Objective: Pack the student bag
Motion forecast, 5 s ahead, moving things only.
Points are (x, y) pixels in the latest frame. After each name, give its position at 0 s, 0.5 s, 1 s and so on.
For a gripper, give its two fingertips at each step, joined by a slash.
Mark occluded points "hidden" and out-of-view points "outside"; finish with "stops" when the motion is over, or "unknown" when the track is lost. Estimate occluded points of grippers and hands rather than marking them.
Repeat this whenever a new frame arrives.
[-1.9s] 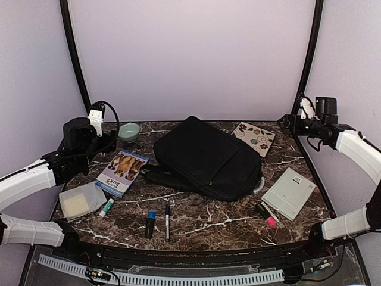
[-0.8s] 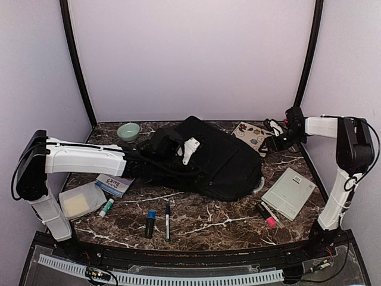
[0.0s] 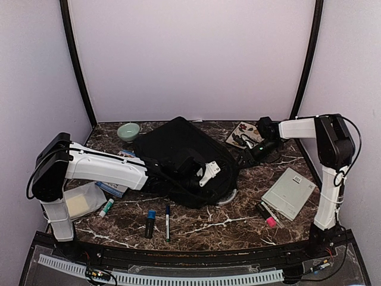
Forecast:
black backpack: (185, 163) (185, 163) (183, 163) (183, 163) (183, 163) (183, 163) (183, 163) (183, 163) (180, 162) (178, 162) (176, 161)
pale green notebook: (289, 193) (289, 193) (289, 193) (289, 193) (281, 194) (278, 193) (278, 193) (277, 192) (266, 184) (264, 182) (262, 181)
pink and black highlighter: (266, 214) (266, 214) (266, 214) (266, 214) (262, 221) (261, 227) stops
thin white pen: (272, 214) (272, 214) (272, 214) (272, 214) (275, 219) (275, 222) stops
robot's left gripper: (206, 182)/(215, 196) (206, 181)/(216, 197) (240, 178)/(252, 189) (252, 184)/(263, 193) (246, 187)/(258, 194) (237, 194)/(249, 199) (246, 196)/(257, 199) (253, 198)/(263, 199) (250, 194)/(262, 192) (247, 190)/(260, 189) (250, 192)/(264, 193)
robot's right gripper: (235, 168)/(240, 167) (257, 158)/(264, 155) (298, 175)/(311, 169) (302, 193)/(316, 189) (289, 187)/(299, 184) (274, 161)/(284, 158) (291, 187)/(301, 180) (287, 192)/(294, 188) (276, 181)/(281, 178) (271, 179)/(277, 176) (270, 179)/(276, 176)

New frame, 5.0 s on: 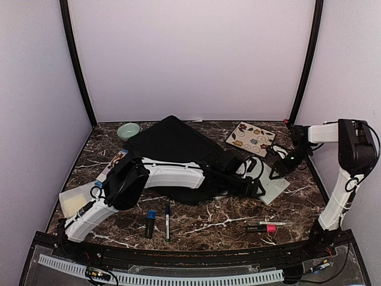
black backpack: (176, 161) (174, 160) (172, 159) (172, 159) (172, 159) (166, 160) (161, 161) (160, 161) (156, 162) stops
pale green notebook: (262, 181) (257, 184) (253, 186) (252, 184) (251, 182) (246, 180) (239, 179) (234, 179) (230, 175) (230, 172) (233, 173)
robot's left gripper: (251, 193)/(264, 194) (250, 171)/(266, 175) (227, 180)/(245, 180) (227, 189)/(242, 183) (233, 188)/(247, 181) (227, 181)/(242, 178) (230, 167)/(245, 162) (217, 178)/(233, 174) (214, 186)/(229, 182) (215, 184)/(229, 180) (216, 182)/(230, 176)
robot's right gripper: (270, 179)/(276, 176) (267, 183)/(272, 181) (267, 183)/(273, 181) (263, 183)/(269, 183) (262, 182)/(268, 182) (259, 175)/(263, 175) (249, 180)/(254, 180) (249, 180)/(253, 180) (244, 167)/(246, 167) (240, 160)/(243, 159) (241, 164)/(245, 164)

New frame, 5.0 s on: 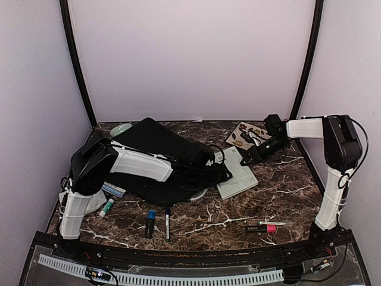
pale green notebook: (233, 173) (232, 175) (231, 176) (230, 176) (230, 178) (224, 178) (215, 178) (209, 178) (208, 175) (221, 144) (223, 125)
robot's left gripper: (216, 182)/(230, 176) (216, 182)/(229, 176) (207, 184)/(222, 178) (211, 186)/(226, 180) (211, 185)/(227, 183) (206, 178)/(222, 176) (191, 185)/(208, 182) (189, 189)/(199, 185) (198, 179)/(202, 177) (209, 149)/(213, 148) (208, 119)/(210, 118)
robot's right gripper: (241, 164)/(245, 164) (242, 171)/(249, 170) (241, 174)/(249, 174) (238, 174)/(245, 175) (240, 176)/(245, 176) (235, 181)/(239, 181) (222, 182)/(226, 182) (218, 184)/(222, 184) (223, 180)/(227, 180) (252, 135)/(255, 134) (252, 122)/(252, 121)

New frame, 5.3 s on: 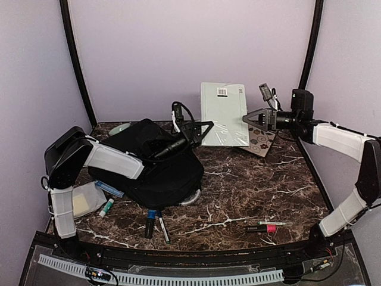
black backpack: (149, 164) (149, 164) (149, 164) (149, 164) (149, 164) (149, 164) (151, 163) (178, 160) (190, 154) (189, 147) (187, 147)
pale green notebook: (224, 114) (224, 113) (225, 120) (247, 129) (258, 134) (259, 136) (259, 135) (264, 138) (263, 151) (258, 168) (235, 176)
robot's left gripper: (211, 126)/(212, 124) (211, 123)/(211, 121) (212, 128)/(213, 125) (202, 153)/(209, 150) (197, 167)/(209, 173) (185, 178)/(196, 186) (189, 176)/(190, 178) (215, 155)/(215, 155) (221, 155)/(221, 155) (213, 134)/(213, 134) (215, 131)/(215, 131)
robot's right gripper: (243, 119)/(242, 118) (237, 115)/(236, 118) (236, 113)/(235, 114) (264, 123)/(265, 123) (267, 133)/(268, 133) (267, 134)/(268, 134) (267, 135)/(268, 135) (273, 126)/(274, 126) (275, 147)/(277, 147) (267, 161)/(268, 161) (242, 169)/(242, 170)

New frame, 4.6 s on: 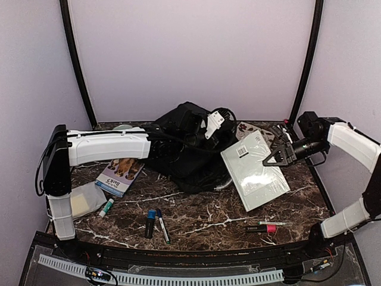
black backpack: (190, 148) (186, 147) (180, 148) (179, 149) (179, 150) (181, 154) (182, 159) stops
pale green notebook: (255, 170) (232, 177) (216, 169) (211, 172) (215, 177) (210, 182) (205, 187) (203, 193) (205, 201) stops
robot's left gripper: (214, 135)/(214, 135) (216, 129)/(216, 130) (219, 138)/(219, 138) (215, 139)/(215, 139) (212, 132)/(212, 132) (215, 137)/(215, 137) (216, 149)/(216, 149) (211, 147)/(211, 147) stops
robot's right gripper: (264, 164)/(264, 164) (237, 169)/(238, 170) (221, 158)/(223, 160) (216, 162)/(218, 164) (220, 171)/(222, 171) (203, 168)/(205, 169) (205, 173)/(212, 176) (218, 183)/(225, 181) (230, 196)/(228, 193) (221, 216)/(217, 198) (218, 226)/(211, 203)

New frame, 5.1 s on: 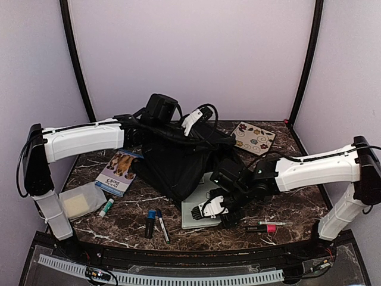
black backpack: (185, 160) (183, 155) (181, 150) stops
pale green notebook: (204, 200) (199, 191) (195, 182) (197, 181) (200, 181) (201, 181) (201, 181) (201, 181) (201, 180) (200, 178) (195, 168)
robot's left gripper: (210, 147)/(210, 147) (211, 149)/(211, 150) (212, 149)/(212, 149) (211, 137)/(211, 137) (210, 133)/(210, 133) stops
robot's right gripper: (219, 226)/(211, 204) (216, 210)/(212, 194) (212, 198)/(208, 183) (225, 191)/(221, 175) (235, 190)/(236, 171) (234, 182)/(241, 173) (231, 191)/(237, 193) (228, 191)/(232, 195) (222, 193)/(226, 198) (222, 187)/(223, 189) (218, 173)/(220, 174)

